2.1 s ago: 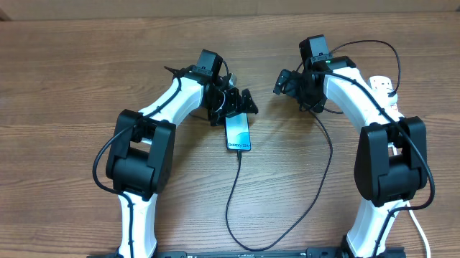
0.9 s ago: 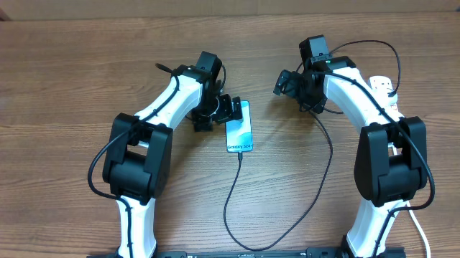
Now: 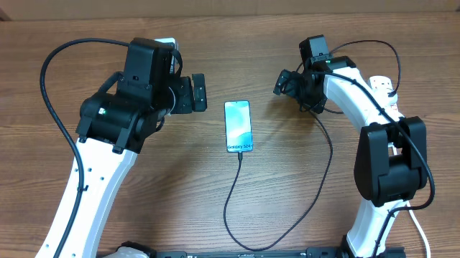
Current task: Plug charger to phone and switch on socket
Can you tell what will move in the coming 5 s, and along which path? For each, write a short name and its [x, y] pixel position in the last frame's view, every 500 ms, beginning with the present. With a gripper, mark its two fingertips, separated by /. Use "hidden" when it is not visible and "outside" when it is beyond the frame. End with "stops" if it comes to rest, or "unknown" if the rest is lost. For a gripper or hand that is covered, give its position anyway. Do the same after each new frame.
robot's right gripper: [278, 91]/[306, 104] [277, 91]/[305, 104] [277, 81]/[308, 95] [327, 48]/[358, 68] [428, 60]/[450, 89] [412, 74]/[434, 99] [389, 96]/[408, 118] [377, 85]/[397, 101] [377, 85]/[400, 101] [375, 88]/[398, 103] [374, 89]/[396, 105]

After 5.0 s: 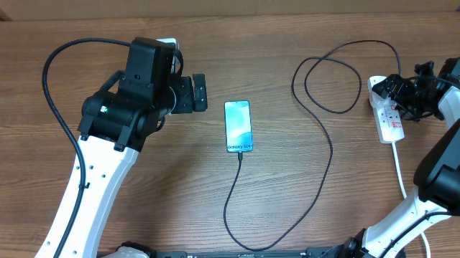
robot's right gripper: [374, 89]/[396, 105] [373, 88]/[395, 105] [373, 89]/[394, 105] [372, 89]/[393, 105] [371, 89]/[393, 105] [371, 89]/[393, 105] [371, 89]/[392, 106] [368, 89]/[390, 105] [368, 89]/[390, 105] [365, 91]/[386, 109] [386, 82]/[411, 102]

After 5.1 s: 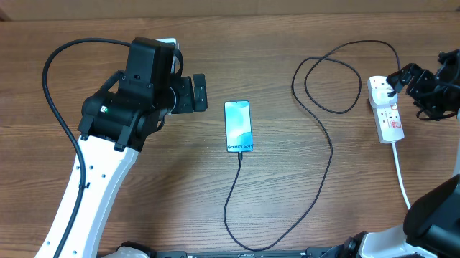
robot's left gripper: [159, 90]/[201, 88] [159, 90]/[201, 88] [159, 90]/[201, 88] [159, 90]/[201, 88] [159, 90]/[201, 88] [159, 90]/[201, 88] [158, 91]/[200, 88] [152, 110]/[192, 108] [149, 128]/[186, 131] [136, 141]/[175, 145] [129, 147]/[166, 147]

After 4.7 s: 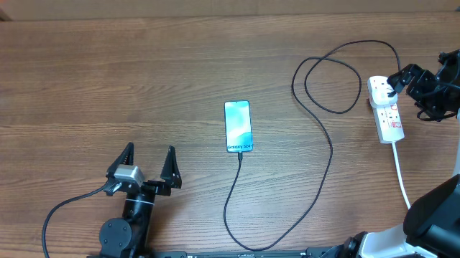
robot's left gripper: [132, 144]/[171, 146] [127, 152]/[164, 150] [126, 152]/[164, 152] [119, 152]/[158, 152] stops
robot's right gripper: [390, 81]/[417, 100] [390, 81]/[417, 100] [390, 81]/[417, 100] [390, 81]/[417, 100] [390, 81]/[417, 100] [390, 81]/[417, 100] [390, 81]/[417, 100] [390, 81]/[417, 100] [392, 68]/[419, 86] [351, 63]/[381, 66] [337, 88]/[372, 84]

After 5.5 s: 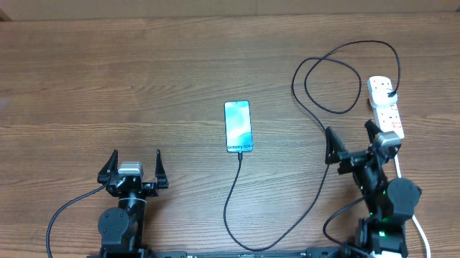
robot's right gripper: [330, 128]/[366, 121] [323, 143]/[358, 135] [322, 149]/[357, 142] [324, 149]/[360, 141] [312, 153]/[349, 140] [313, 152]/[351, 140] [317, 150]/[355, 140] stops

